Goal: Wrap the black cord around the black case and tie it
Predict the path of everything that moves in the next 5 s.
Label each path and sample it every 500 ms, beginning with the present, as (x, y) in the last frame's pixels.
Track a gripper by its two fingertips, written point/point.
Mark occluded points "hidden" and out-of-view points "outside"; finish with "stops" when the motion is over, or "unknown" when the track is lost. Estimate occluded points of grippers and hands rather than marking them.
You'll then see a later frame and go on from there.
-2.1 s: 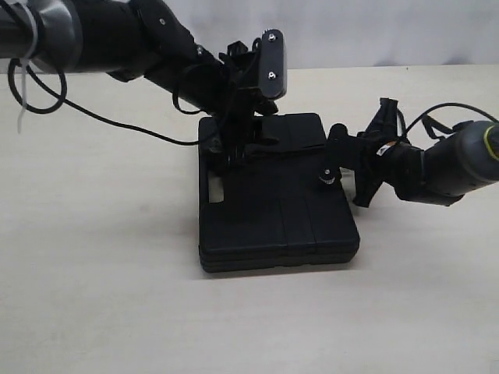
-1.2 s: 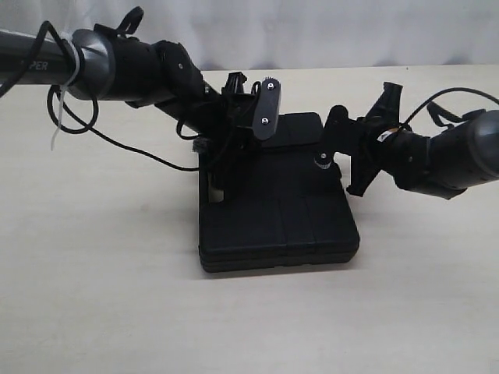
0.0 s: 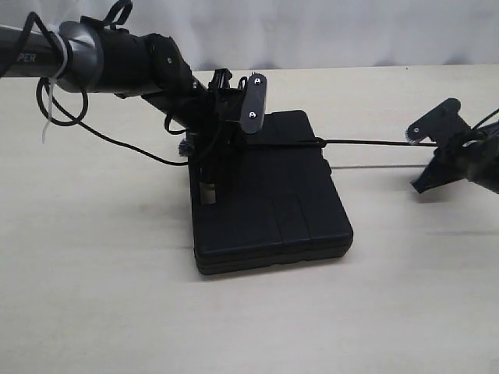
black cord: (310, 143) (318, 141) stops
robot's left gripper: (239, 147)/(239, 148) (236, 123)/(233, 153) (247, 92)/(247, 128) (219, 35)/(220, 35) outside outside outside outside outside outside outside
robot's right gripper: (443, 154)/(445, 152) (445, 155)/(479, 140) (444, 109)/(485, 99) (466, 73)/(470, 73) outside outside stops

